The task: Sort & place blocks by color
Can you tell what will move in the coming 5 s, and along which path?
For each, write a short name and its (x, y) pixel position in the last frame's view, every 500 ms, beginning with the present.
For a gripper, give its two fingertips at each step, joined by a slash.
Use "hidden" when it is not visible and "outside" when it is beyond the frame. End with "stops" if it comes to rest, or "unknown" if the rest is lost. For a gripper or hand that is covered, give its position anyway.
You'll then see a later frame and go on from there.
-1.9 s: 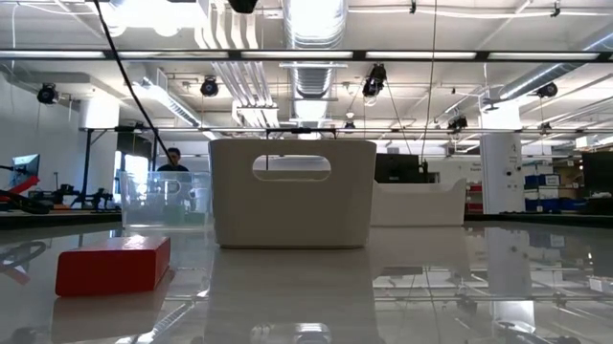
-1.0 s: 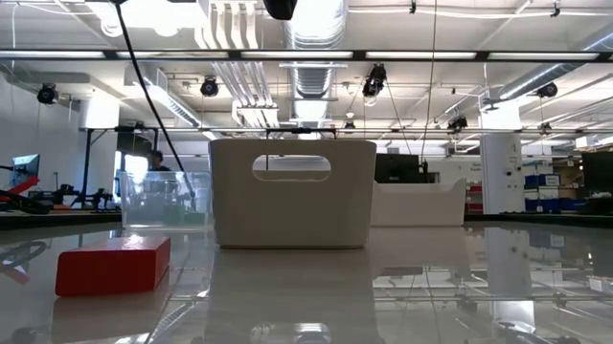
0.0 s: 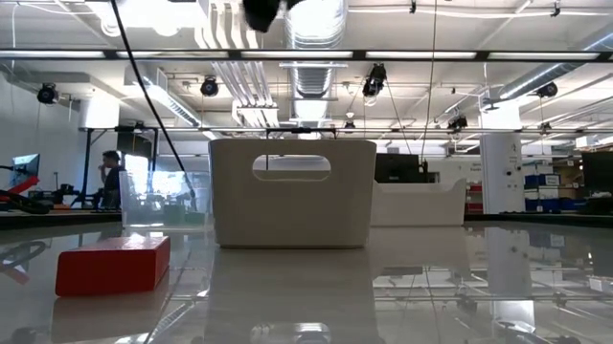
robot's left gripper: outside (242, 113)/(251, 112) (167, 159)/(175, 161) (156, 170)/(164, 173) (159, 178)/(167, 182) (158, 178)/(169, 185) (196, 144)/(207, 145) (201, 51)/(198, 28) outside (194, 103)/(123, 93) (177, 199)/(88, 220)
robot's right gripper: outside outside outside outside outside outside outside/(436, 31) (454, 6)/(436, 32) stops

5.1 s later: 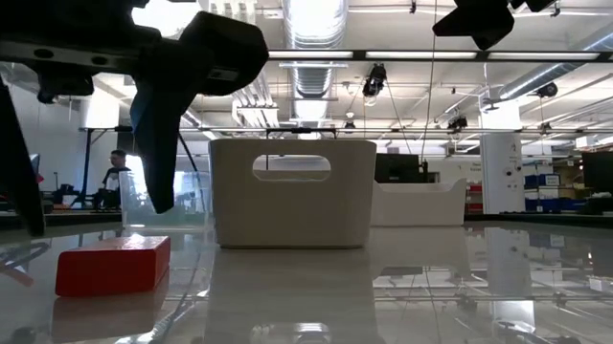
red block: (113, 266) (113, 266) (130, 247) hidden hidden hidden hidden hidden (406, 18) (408, 82) (412, 162)
robot's left gripper: (165, 204)/(67, 222) (188, 212)/(102, 227) (174, 237)/(86, 252) (182, 247)/(116, 260) (355, 15)/(351, 16) outside outside outside outside outside outside
robot's right gripper: (456, 2)/(437, 27) (456, 1)/(437, 28) (456, 2)/(437, 28) (456, 2)/(437, 28) outside/(430, 22) outside outside outside outside (403, 70)/(404, 70) (401, 157)/(401, 157)

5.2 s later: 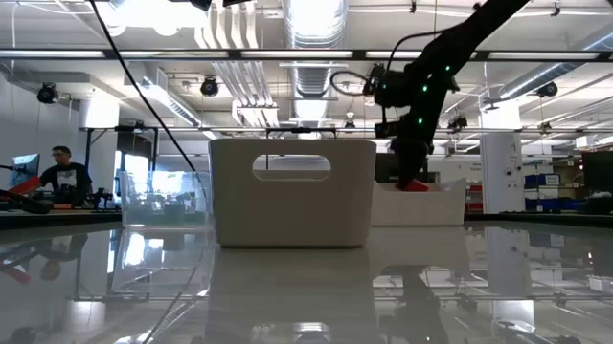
robot's left gripper: outside (271, 22)/(275, 19) (197, 68)/(197, 68) (156, 123)/(156, 123) (151, 99)/(150, 99) (147, 88)/(147, 88) (148, 93)/(148, 93) (149, 100)/(149, 100) (150, 109)/(150, 109) (150, 117)/(150, 117) (150, 124)/(150, 124)
robot's right gripper: (402, 177)/(403, 177) (404, 170)/(407, 169) (406, 113)/(406, 116) (448, 83)/(444, 86) (483, 60)/(480, 61) (483, 85)/(481, 85) (473, 121)/(472, 122) stops

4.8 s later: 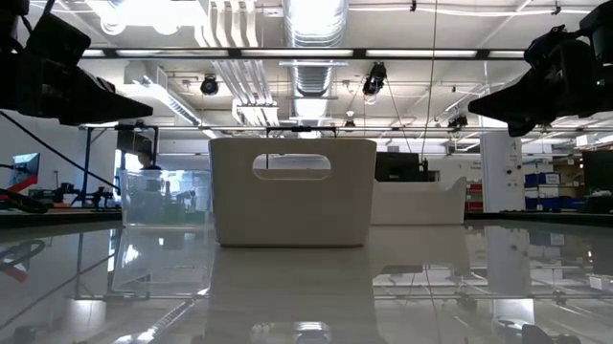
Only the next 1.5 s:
robot's left gripper: (150, 121)/(150, 121) (150, 129)/(150, 129) (150, 135)/(150, 135) (150, 136)/(150, 136)

